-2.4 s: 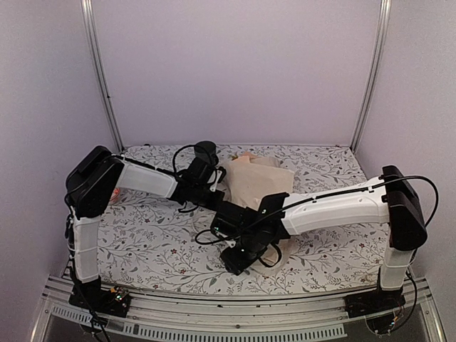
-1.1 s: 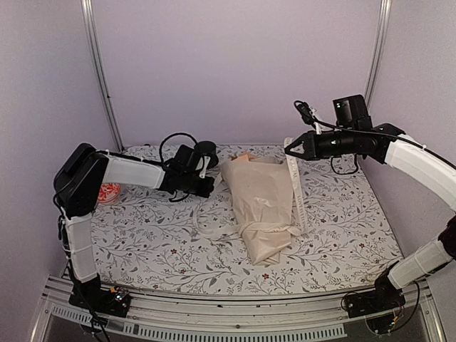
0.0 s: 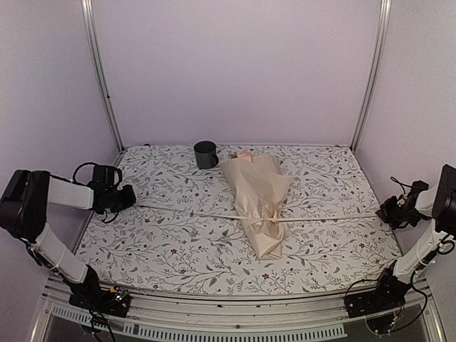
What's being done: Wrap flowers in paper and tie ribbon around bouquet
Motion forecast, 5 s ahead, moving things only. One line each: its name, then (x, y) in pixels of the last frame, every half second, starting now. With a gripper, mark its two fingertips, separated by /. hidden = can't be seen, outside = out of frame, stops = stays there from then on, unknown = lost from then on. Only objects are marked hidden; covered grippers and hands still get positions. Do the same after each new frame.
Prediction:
paper-wrapped bouquet: (257, 198) (253, 191) stops
cream ribbon: (256, 219) (230, 212) (225, 214) (237, 219) (230, 218) (235, 219) (234, 218) (232, 217) stops
robot's left gripper: (135, 198)/(135, 198) (98, 190)/(98, 190) (92, 199)/(92, 199) (131, 169)/(131, 169) (158, 134)/(158, 134) (109, 141)/(109, 141) (97, 166)/(97, 166) (118, 148)/(118, 148) (168, 114)/(168, 114) (178, 99)/(178, 99) (190, 95)/(190, 95)
robot's right gripper: (379, 212)/(379, 212) (381, 210)/(382, 210) (381, 209)/(381, 210) (353, 193)/(353, 194) (315, 196)/(315, 196) (345, 203)/(345, 203) (372, 212)/(372, 212) (328, 213)/(336, 219) (283, 209)/(308, 207) (212, 197)/(217, 184) (204, 212)/(212, 198)

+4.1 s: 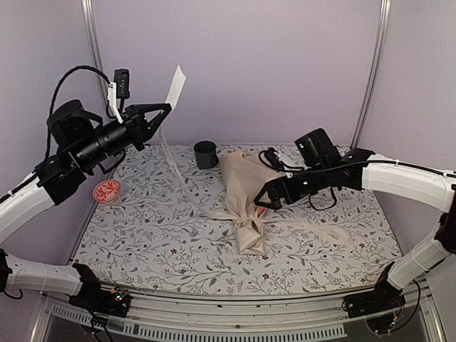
cream ribbon: (224, 215) (227, 215) (230, 216) (247, 219) (273, 225) stops
robot's left gripper: (171, 107)/(171, 107) (185, 103)/(185, 103) (190, 88)/(190, 88) (188, 83)/(188, 83) (189, 179)/(196, 179) (187, 206)/(201, 215) (220, 220)/(231, 241) (223, 215)/(232, 238) (227, 219)/(232, 232) (231, 224)/(234, 233) (221, 216)/(228, 231)
robot's right gripper: (256, 202)/(275, 195) (212, 203)/(216, 190) (201, 211)/(210, 197) (204, 199)/(206, 197) (214, 216)/(214, 216) (218, 222)/(218, 222) stops

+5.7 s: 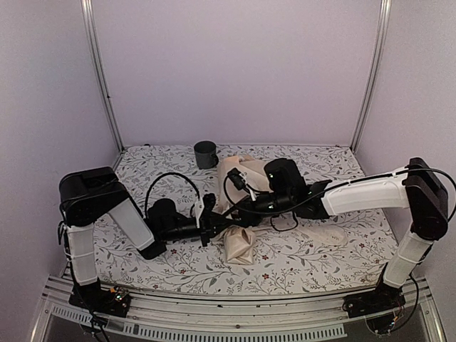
cream ribbon: (274, 228) (272, 228) (271, 228) (270, 228) (262, 225) (238, 211) (225, 213) (229, 223) (235, 227) stops
robot's left gripper: (235, 221)/(235, 221) (236, 224)/(236, 224) (236, 225)/(236, 225) (236, 225)/(236, 225) (236, 224)/(236, 224) (239, 230)/(239, 230) (240, 232)/(240, 232) (240, 231)/(240, 231) (238, 233)/(238, 233) (238, 233)/(238, 233) (236, 224)/(243, 235)
robot's right gripper: (222, 219)/(227, 215) (316, 198)/(338, 203) (324, 227)/(345, 232) (328, 228)/(348, 236) (333, 230)/(333, 231) (220, 161)/(220, 161) (169, 188)/(180, 187) (196, 172)/(215, 167) (222, 218)/(229, 204) (227, 225)/(230, 218) (228, 219)/(229, 219)

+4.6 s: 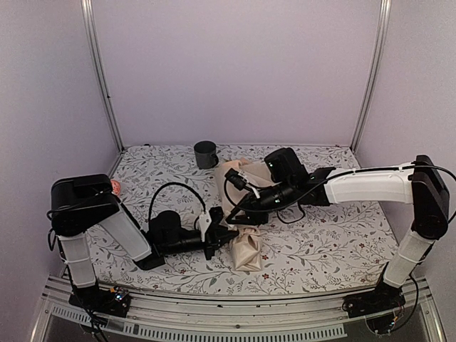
cream ribbon: (235, 228) (236, 228) (231, 229) (228, 230) (227, 230) (228, 226) (236, 226) (251, 237) (260, 242) stops
robot's left gripper: (238, 233)/(238, 233) (236, 223)/(245, 233) (216, 226)/(230, 235) (160, 219)/(176, 217) (178, 239)/(178, 239) (223, 198)/(223, 198) (286, 226)/(286, 226) (313, 243)/(311, 258) (290, 211)/(294, 237) (227, 205)/(244, 219) (233, 208)/(238, 211)
robot's right gripper: (227, 221)/(228, 219) (228, 216)/(228, 216) (229, 214)/(229, 214) (228, 216)/(228, 215) (228, 219)/(228, 219) (230, 202)/(230, 202) (232, 194)/(232, 194) (236, 202)/(236, 202) (237, 202)/(237, 202) (233, 202)/(233, 202) (229, 204)/(229, 204)

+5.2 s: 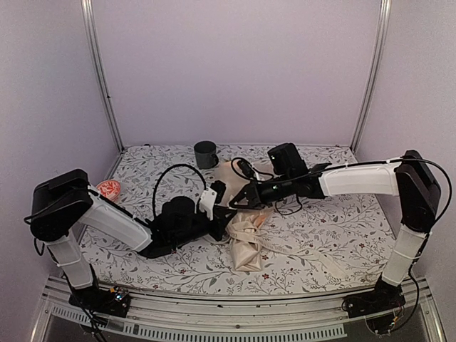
cream ribbon: (261, 241) (260, 242) (260, 243) (260, 243) (258, 244) (256, 245) stops
robot's left gripper: (235, 210)/(235, 210) (235, 214)/(235, 214) (236, 215)/(236, 215) (236, 215)/(236, 215) (232, 215)/(232, 215) (234, 221)/(234, 221) stops
robot's right gripper: (230, 206)/(232, 206) (245, 213)/(250, 211) (243, 225)/(248, 222) (243, 226)/(244, 226) (245, 225)/(245, 225) (240, 241)/(243, 240) (244, 214)/(246, 213) (241, 238)/(242, 237) (244, 238)/(245, 237) (247, 232)/(249, 230) (243, 240)/(244, 239)

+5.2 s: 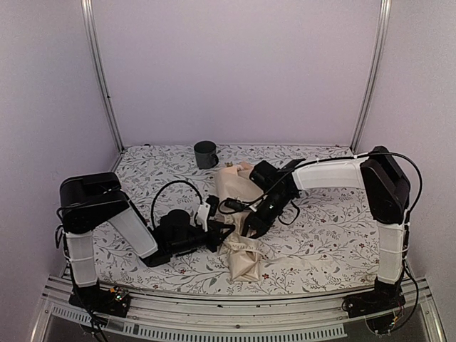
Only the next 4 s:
cream ribbon: (254, 248) (252, 254) (252, 254) (252, 254) (249, 250) (247, 245) (250, 241) (252, 237) (253, 238)
robot's right gripper: (242, 243)/(243, 242) (234, 244)/(235, 243) (231, 246)/(232, 246) (229, 251)/(231, 250) (231, 249)/(231, 249) (238, 236)/(238, 236) (246, 229)/(246, 229) (260, 222)/(261, 222) (285, 235)/(285, 235)

